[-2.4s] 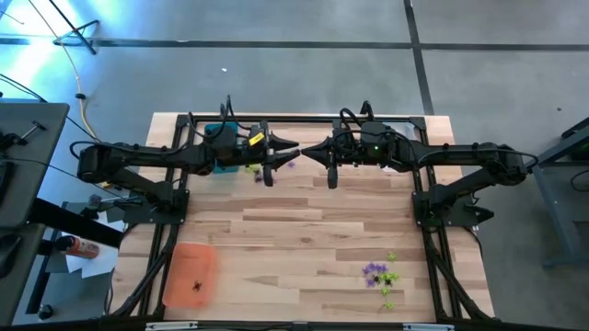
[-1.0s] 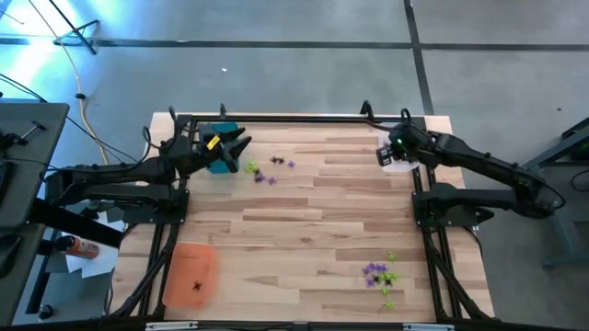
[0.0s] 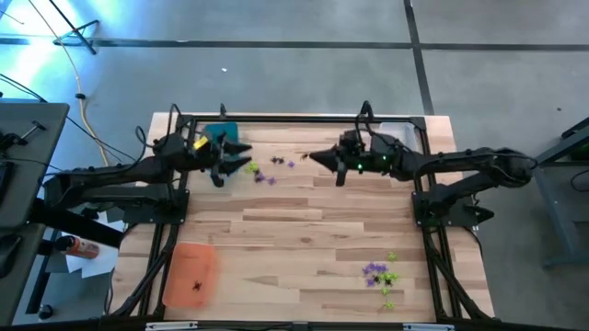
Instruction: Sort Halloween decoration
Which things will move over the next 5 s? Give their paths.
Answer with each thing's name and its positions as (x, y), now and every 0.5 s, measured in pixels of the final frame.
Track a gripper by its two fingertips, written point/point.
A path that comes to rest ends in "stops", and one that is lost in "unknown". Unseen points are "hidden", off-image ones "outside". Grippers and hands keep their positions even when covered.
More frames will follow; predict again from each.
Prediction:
black toy spider: (305, 156) (301, 167) (301, 162) (303, 159) (303, 158) (298, 158) (293, 157) hidden hidden hidden hidden
robot's left gripper: (253, 150)/(253, 160) (286, 162)/(288, 175) (300, 156)/(302, 170) (302, 160)/(303, 164) (302, 155)/(303, 160) (303, 158)/(303, 158) (295, 155)/(295, 155) (232, 252)/(232, 252) (201, 269)/(201, 269) (198, 262)/(198, 262) (195, 263)/(195, 266)
robot's right gripper: (310, 156)/(310, 156) (307, 166)/(307, 166) (307, 161)/(307, 161) (307, 158)/(307, 158) (307, 158)/(307, 158) (307, 159)/(307, 159) (317, 153)/(320, 147) (326, 161)/(332, 152) (328, 155)/(335, 146) stops

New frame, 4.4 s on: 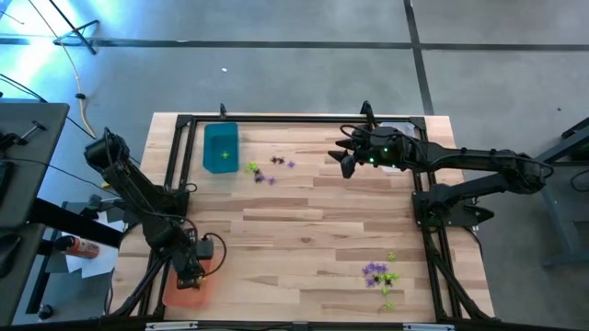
robot's left gripper: (196, 266)/(196, 266) (197, 262)/(197, 263) (195, 264)/(193, 274) (231, 211)/(232, 222) (279, 157)/(282, 167) (278, 149)/(282, 159) stops
robot's right gripper: (329, 152)/(336, 144) (329, 152)/(336, 144) (328, 152)/(335, 143) (325, 153)/(330, 144) (323, 164)/(326, 156) (363, 250)/(370, 244) (385, 282)/(398, 281) (383, 289)/(395, 288) (386, 282)/(395, 281) (393, 278)/(394, 278) (388, 289)/(388, 289)

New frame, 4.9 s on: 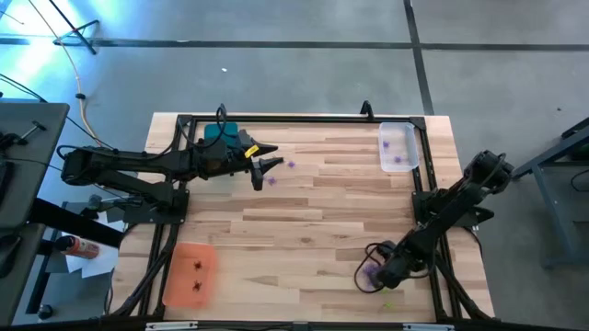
black toy spider: hidden hidden (323, 212) (298, 193) (292, 187) (293, 186) (294, 185) (294, 184) (270, 186) hidden hidden
robot's left gripper: (278, 148)/(282, 158) (277, 144)/(282, 154) (284, 162)/(284, 172) (290, 175)/(288, 187) (292, 180)/(290, 192) (296, 182)/(293, 194) (296, 183)/(294, 191) (295, 183)/(295, 184) (267, 188)/(267, 188) (211, 257)/(211, 257) (185, 280)/(185, 280)
robot's right gripper: (390, 284)/(390, 284) (384, 284)/(384, 284) (331, 227)/(331, 227) (295, 197)/(295, 197) (294, 193)/(294, 193) (295, 192)/(295, 192) (294, 190)/(294, 190) (294, 189)/(294, 189) (327, 175)/(330, 162) (347, 199)/(350, 186) (341, 206)/(343, 193)

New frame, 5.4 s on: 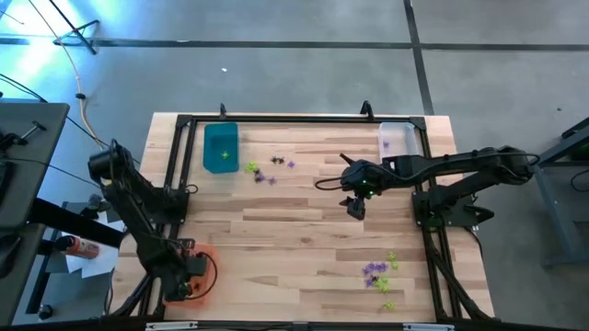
robot's left gripper: (189, 275)/(189, 275) (187, 274)/(186, 279) (202, 260)/(200, 270) (242, 170)/(244, 180) (275, 153)/(277, 163) (274, 143)/(279, 151) (271, 152)/(276, 158) (272, 156)/(276, 162) (269, 159)/(272, 163) (271, 157)/(271, 157) (272, 146)/(272, 146)
robot's right gripper: (340, 204)/(343, 191) (340, 204)/(343, 191) (331, 206)/(332, 193) (308, 173)/(310, 160) (307, 171)/(310, 157) (310, 163)/(314, 150) stops

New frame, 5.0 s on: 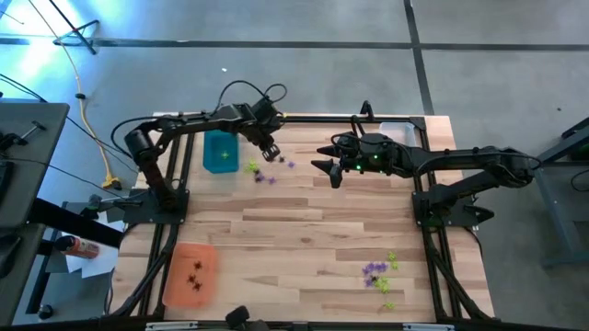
black toy spider: (273, 159) hidden hidden hidden hidden (287, 160) (288, 162) hidden hidden hidden hidden
robot's left gripper: (272, 146)/(272, 146) (268, 154)/(273, 159) (268, 156)/(272, 161) (267, 158)/(267, 158) (272, 145)/(272, 145) (286, 158)/(286, 158) (287, 164)/(287, 164) (215, 243)/(215, 243) (188, 280)/(188, 280) (188, 276)/(188, 276) (192, 274)/(192, 276)

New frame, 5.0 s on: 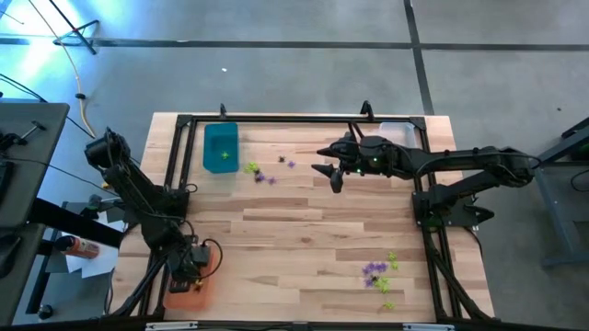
robot's left gripper: (192, 274)/(192, 276) (196, 276)/(194, 284) (245, 174)/(247, 181) (266, 139)/(270, 147) (263, 132)/(268, 140) (263, 133)/(267, 141) (263, 134)/(267, 141) stops
robot's right gripper: (312, 165)/(317, 153) (312, 168)/(315, 156) (309, 167)/(312, 153) (324, 211)/(324, 205) (376, 285)/(385, 278) (361, 283)/(373, 279) (364, 290)/(376, 286) (366, 291)/(378, 287) (378, 293)/(390, 287) (369, 281)/(381, 276) (368, 280)/(380, 275)

